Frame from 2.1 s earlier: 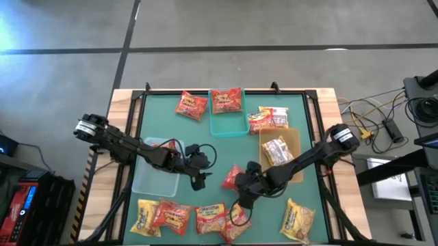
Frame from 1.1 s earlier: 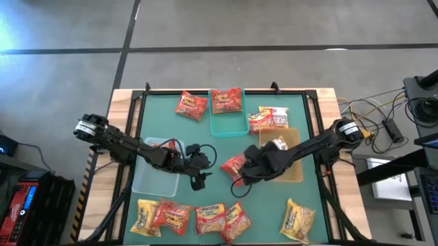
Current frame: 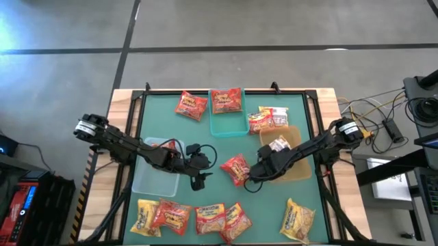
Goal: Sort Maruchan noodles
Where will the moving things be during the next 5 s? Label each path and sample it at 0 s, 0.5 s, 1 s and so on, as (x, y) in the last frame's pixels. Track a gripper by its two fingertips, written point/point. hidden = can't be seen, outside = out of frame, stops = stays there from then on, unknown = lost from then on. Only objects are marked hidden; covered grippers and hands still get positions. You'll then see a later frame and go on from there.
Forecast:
red noodle packet: (236, 169) (236, 169) (237, 169) (237, 169) (237, 169) (238, 169) (237, 169) (237, 169) (236, 169) (237, 177) (238, 184)
orange plastic container: (285, 154) (285, 157) (285, 160) (284, 161) (284, 162) (286, 162) stops
yellow and white noodle packet: (280, 151) (280, 154) (279, 156) (280, 158) (280, 160) (282, 159) stops
robot's left gripper: (211, 164)/(212, 173) (209, 162)/(210, 171) (209, 162)/(211, 170) (209, 162)/(211, 170) (209, 162)/(211, 170) (209, 162)/(211, 170) (209, 162)/(211, 170) (210, 165)/(212, 173) (212, 178)/(214, 185) (218, 168)/(221, 174) (220, 172)/(224, 177)
robot's right gripper: (265, 163)/(273, 159) (263, 178)/(272, 174) (262, 191)/(270, 186) (260, 178)/(268, 172) (250, 149)/(258, 143) (257, 140)/(264, 134) (261, 141)/(268, 135) (244, 154)/(250, 147) (241, 172)/(246, 163) (242, 182)/(246, 173) (242, 191)/(246, 182)

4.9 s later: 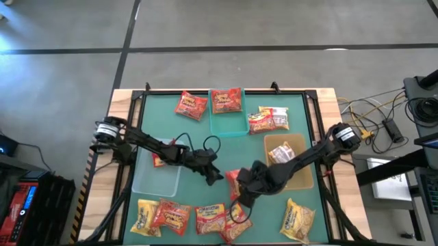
red noodle packet: (238, 183) (235, 187) (233, 173) (231, 170) (231, 169) (232, 169) (233, 168) (231, 168) (231, 169) stops
robot's left gripper: (220, 172)/(223, 177) (221, 175)/(224, 179) (220, 177)/(223, 182) (222, 171)/(223, 178) (217, 169)/(220, 175) (216, 168)/(219, 171) (220, 165)/(223, 168) (220, 163)/(224, 166) (221, 164)/(225, 167) (224, 172)/(228, 175) (225, 174)/(228, 177)
robot's right gripper: (242, 190)/(245, 181) (237, 193)/(240, 184) (233, 176)/(237, 167) (230, 178)/(234, 169) (251, 159)/(256, 150) (238, 177)/(242, 169) (239, 176)/(243, 168) (238, 177)/(242, 168) (236, 177)/(239, 169) stops

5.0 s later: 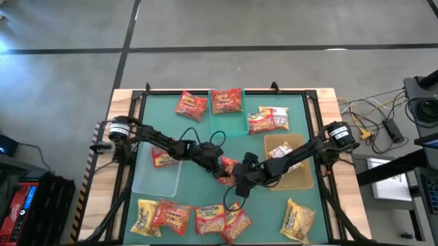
red noodle packet: (230, 172) (228, 174) (228, 174) (228, 152) (225, 121) (220, 107) (229, 120) stops
robot's left gripper: (225, 174)/(228, 177) (225, 176)/(226, 177) (224, 174)/(224, 175) (224, 157)/(224, 157) (219, 115)/(219, 117) (217, 102)/(218, 104) (219, 98)/(222, 103) (205, 109)/(208, 113) (182, 101)/(187, 105) (190, 100)/(194, 103) (191, 106)/(195, 109)
robot's right gripper: (233, 178)/(236, 169) (236, 177)/(239, 168) (242, 175)/(245, 165) (244, 175)/(247, 165) (244, 175)/(246, 165) (243, 175)/(246, 166) (242, 176)/(245, 166) (241, 176)/(243, 166) stops

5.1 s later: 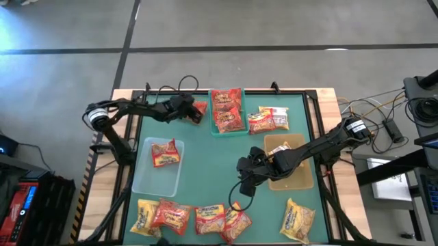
red noodle packet: (194, 111) (196, 138) (196, 147) (199, 152) (205, 158) (209, 162) (209, 162) (213, 162) (217, 163) (219, 166) (221, 168)
robot's left gripper: (191, 111)/(195, 113) (195, 134)/(198, 138) (197, 143)/(198, 148) (195, 146)/(196, 150) (205, 155)/(206, 160) (209, 157)/(210, 162) (199, 159)/(200, 164) (204, 161)/(205, 165) (207, 162)/(208, 167) (210, 167)/(210, 171) (212, 168)/(213, 172)
robot's right gripper: (238, 177)/(241, 167) (238, 177)/(241, 167) (238, 177)/(241, 167) (237, 177)/(240, 167) (227, 178)/(230, 169) (222, 179)/(224, 169) (226, 178)/(230, 169) (224, 179)/(228, 170) (223, 179)/(227, 170) (233, 171)/(239, 164) (234, 166)/(241, 160)

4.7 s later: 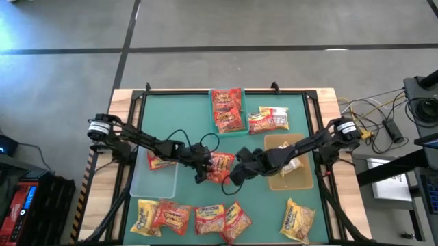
red noodle packet: (220, 167) (221, 168) (222, 168) (223, 167) (228, 167) stops
robot's left gripper: (210, 167)/(211, 172) (212, 167)/(213, 171) (215, 166)/(216, 171) (216, 165)/(217, 170) (221, 165)/(222, 169) (222, 165)/(223, 170) (222, 165)/(224, 170) (218, 166)/(219, 170) stops
robot's right gripper: (234, 169)/(240, 163) (238, 162)/(245, 157) (242, 152)/(248, 148) (234, 159)/(241, 154) (233, 158)/(241, 154) (235, 157)/(244, 153) (232, 159)/(240, 154) (231, 164)/(239, 160) (231, 163)/(239, 159) (234, 162)/(243, 159) (232, 165)/(241, 163)

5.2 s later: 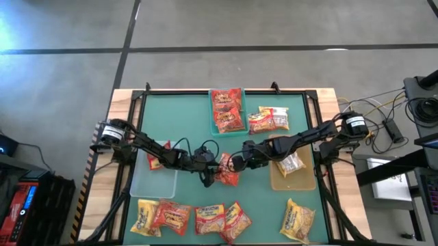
red noodle packet: (228, 169) (228, 169) (228, 169) (227, 169) (227, 168) (222, 162) (223, 138) (223, 125) (224, 122) (224, 118) (225, 115)
robot's left gripper: (217, 166)/(218, 170) (218, 165)/(220, 170) (219, 165)/(221, 170) (217, 161)/(219, 166) (209, 151)/(212, 156) (207, 151)/(210, 156) stops
robot's right gripper: (233, 167)/(242, 166) (229, 169)/(238, 168) (228, 168)/(235, 166) (229, 168)/(234, 166) (228, 168)/(231, 166) (221, 164)/(224, 160) (222, 143)/(226, 138) (228, 116)/(231, 111) (229, 117)/(231, 112) (227, 125)/(228, 119) (232, 114)/(236, 108)

